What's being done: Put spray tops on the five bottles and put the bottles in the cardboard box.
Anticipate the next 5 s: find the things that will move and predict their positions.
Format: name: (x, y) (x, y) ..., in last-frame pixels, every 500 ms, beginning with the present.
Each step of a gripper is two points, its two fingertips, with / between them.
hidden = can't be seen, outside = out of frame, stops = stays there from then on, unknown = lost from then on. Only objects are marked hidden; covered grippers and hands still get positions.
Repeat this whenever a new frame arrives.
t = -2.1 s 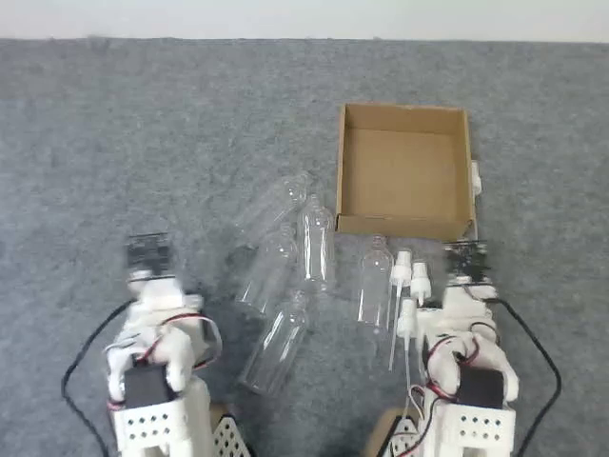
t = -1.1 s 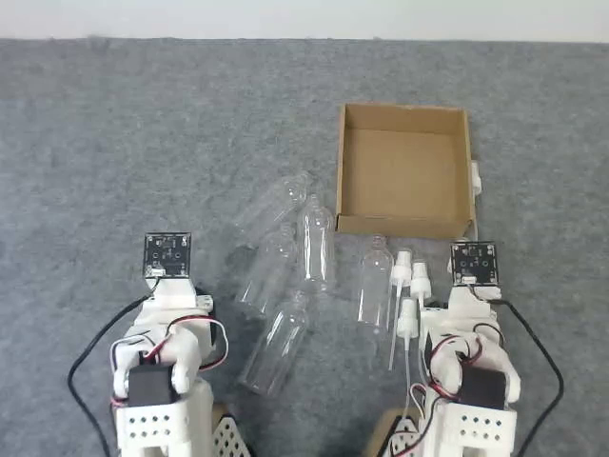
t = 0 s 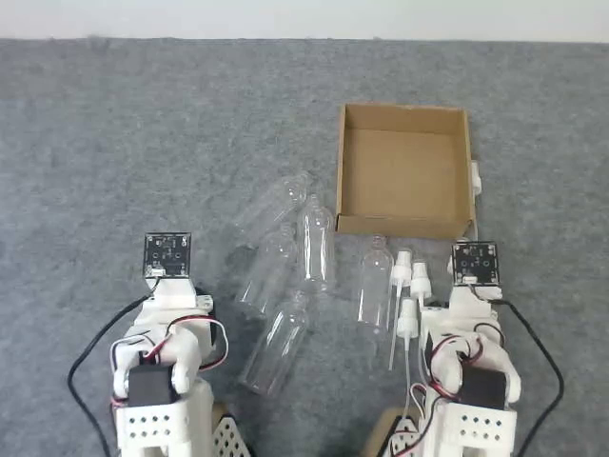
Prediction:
right gripper: (452, 291)/(462, 291) (454, 251)/(481, 253) (467, 234)/(501, 238) (453, 241)/(491, 237) (441, 257)/(480, 250) (437, 262)/(476, 256) (383, 264)/(424, 253) (353, 279)/(390, 266) (367, 273)/(399, 261) (443, 254)/(477, 245) (535, 249)/(569, 244)

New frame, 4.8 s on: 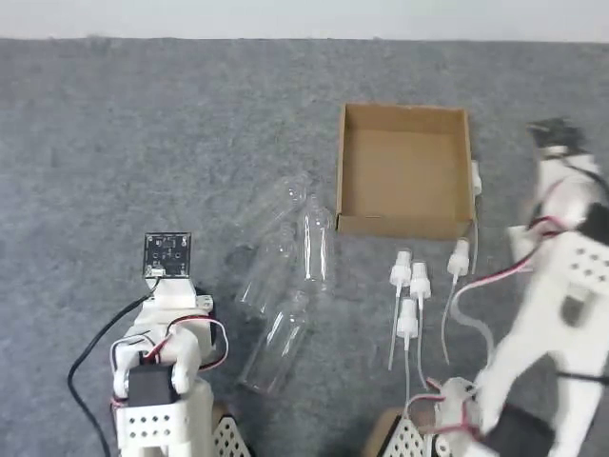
clear plastic bottle: (316, 245) (316, 245) (316, 245) (316, 245) (316, 245) (316, 245) hidden hidden (427, 186) (537, 215) (521, 242)
right gripper: (530, 242)/(565, 236) (542, 260)/(575, 255) (541, 256)/(582, 249) (488, 211)/(531, 205) (310, 243)/(349, 224) (298, 253)/(337, 236) (300, 248)/(337, 233) (313, 233)/(346, 219) (418, 199)/(454, 188) (521, 230)/(555, 228) (507, 248)/(540, 244)

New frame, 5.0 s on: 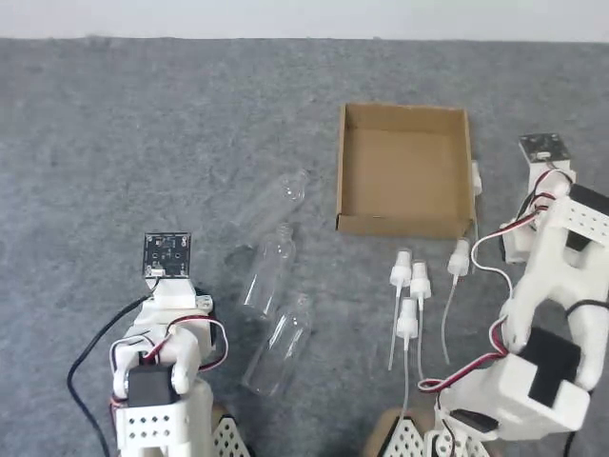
clear plastic bottle: (281, 348) (281, 348) (281, 348) (281, 348) (281, 348) (284, 349) (300, 343) (327, 319) (346, 296) (346, 287) (345, 285)
left gripper: (187, 282)/(175, 282) (187, 282)/(175, 282) (187, 282)/(175, 282) (194, 283)/(183, 282) (178, 283)/(166, 284) (147, 287)/(137, 290) (136, 288)/(126, 292) stops
right gripper: (507, 248)/(540, 244) (502, 248)/(544, 243) (444, 207)/(487, 202) (338, 276)/(380, 264) (282, 320)/(324, 308) (273, 336)/(310, 330) (288, 329)/(322, 328) (315, 301)/(350, 301) (332, 279)/(369, 278) (324, 275)/(367, 274) (324, 286)/(367, 286)

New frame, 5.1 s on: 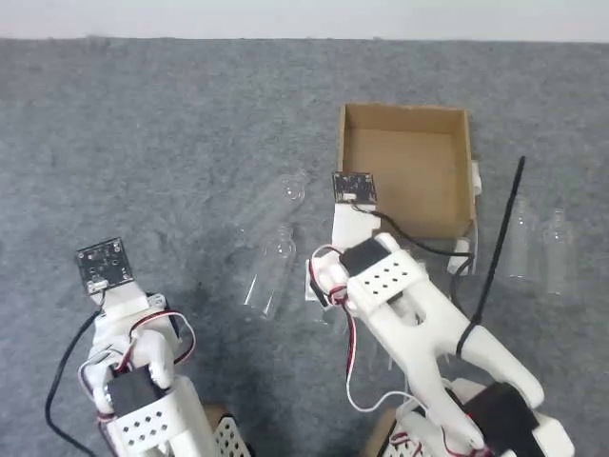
clear plastic bottle: (345, 285) (345, 285) (364, 272) (383, 260) (468, 266) (552, 272) (595, 288) (596, 294) stops
right gripper: (324, 289)/(367, 289) (330, 297)/(363, 297) (352, 289)/(385, 281) (374, 282)/(407, 265) (457, 285)/(490, 271) (540, 288)/(572, 277) (581, 303)/(607, 293) (581, 299)/(607, 290) (556, 252)/(586, 241) (463, 197)/(501, 183) (391, 207)/(425, 189)

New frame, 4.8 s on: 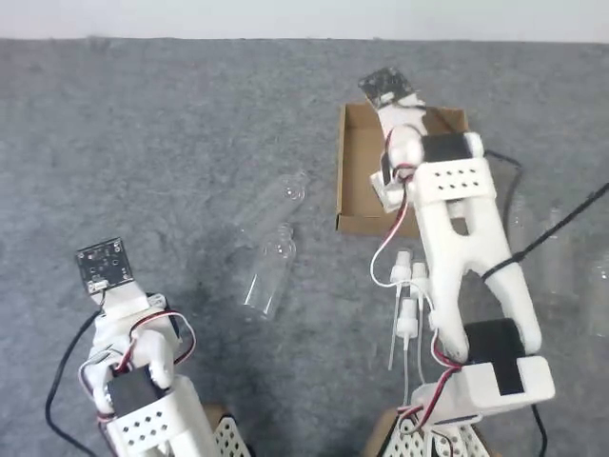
open cardboard box: (404, 171) (404, 172) (404, 174) (402, 180) (401, 187) (401, 188) (397, 191) (388, 197) stops
white spray top: (399, 292) (399, 292) (399, 292) (398, 295) (398, 299) (398, 299) (397, 302) (397, 308) stops
right gripper: (392, 199)/(427, 181) (388, 220)/(422, 201) (383, 233)/(414, 214) (378, 231)/(405, 212) (374, 223)/(398, 206) (368, 220)/(391, 205) (358, 224)/(381, 209) (342, 238)/(365, 222) (375, 223)/(399, 209) (418, 234)/(442, 223) (428, 250)/(452, 239)

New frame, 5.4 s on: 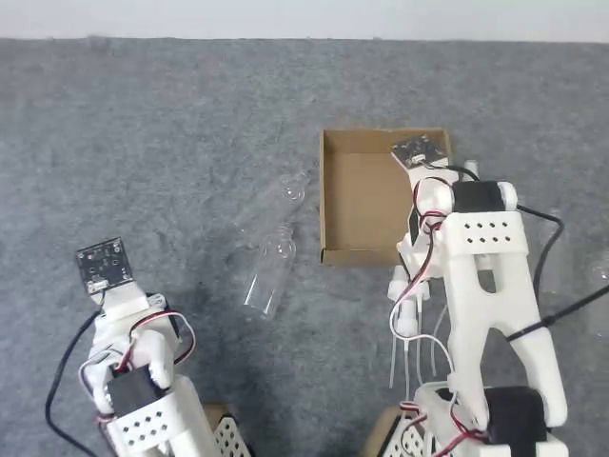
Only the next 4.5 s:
right gripper: (423, 258)/(447, 246) (421, 258)/(444, 246) (462, 212)/(485, 201) (473, 177)/(497, 170) (468, 172)/(492, 165) (463, 177)/(487, 171) (460, 183)/(481, 178) (436, 192)/(456, 186) (398, 202)/(417, 195) (361, 213)/(379, 203)

